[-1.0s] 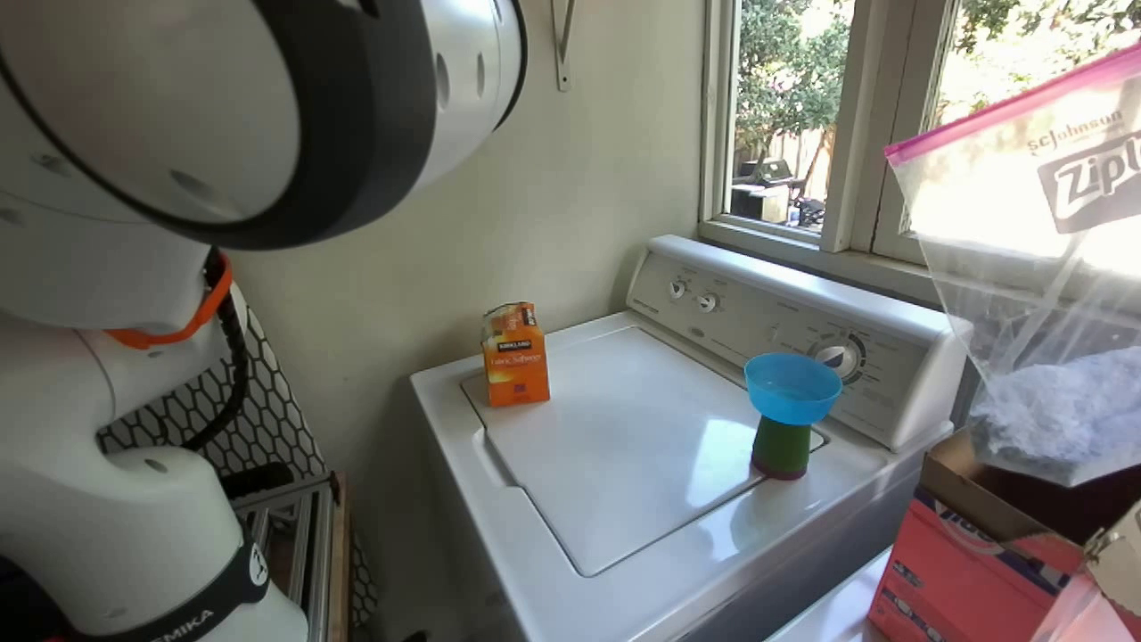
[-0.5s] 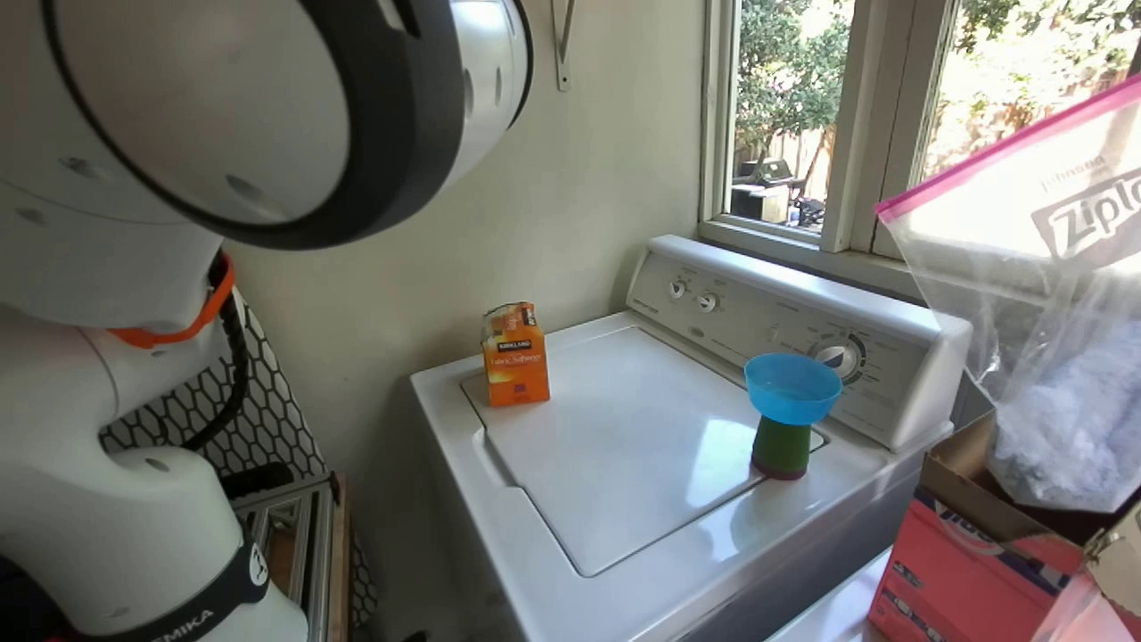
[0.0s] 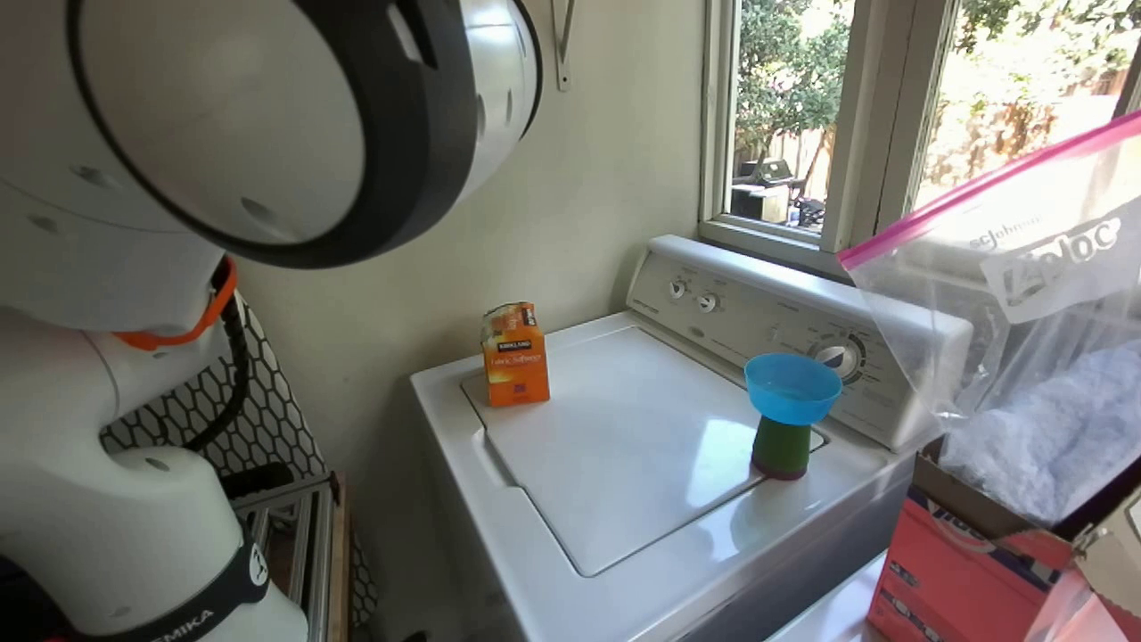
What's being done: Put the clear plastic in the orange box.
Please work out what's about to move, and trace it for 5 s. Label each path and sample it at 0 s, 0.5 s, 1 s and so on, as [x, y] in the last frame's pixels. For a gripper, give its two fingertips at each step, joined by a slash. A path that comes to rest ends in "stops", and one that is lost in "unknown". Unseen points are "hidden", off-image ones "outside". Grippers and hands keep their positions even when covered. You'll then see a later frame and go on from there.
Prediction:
clear Ziploc bag with pink seal: [1030, 332] [1010, 358] [999, 376] [991, 391] [982, 407] [1009, 430] [1022, 458] [1021, 467] [1020, 473] stops
gripper: outside [1125, 220]/[1122, 221] [1065, 274]/[1062, 274] [1018, 317]/[1016, 318] [1046, 323]/[1043, 323] outside [1139, 416]/[1136, 417] [1106, 429]/[1103, 430] [1066, 447]/[1063, 447] [1077, 463]/[1073, 465] outside/[1114, 371]

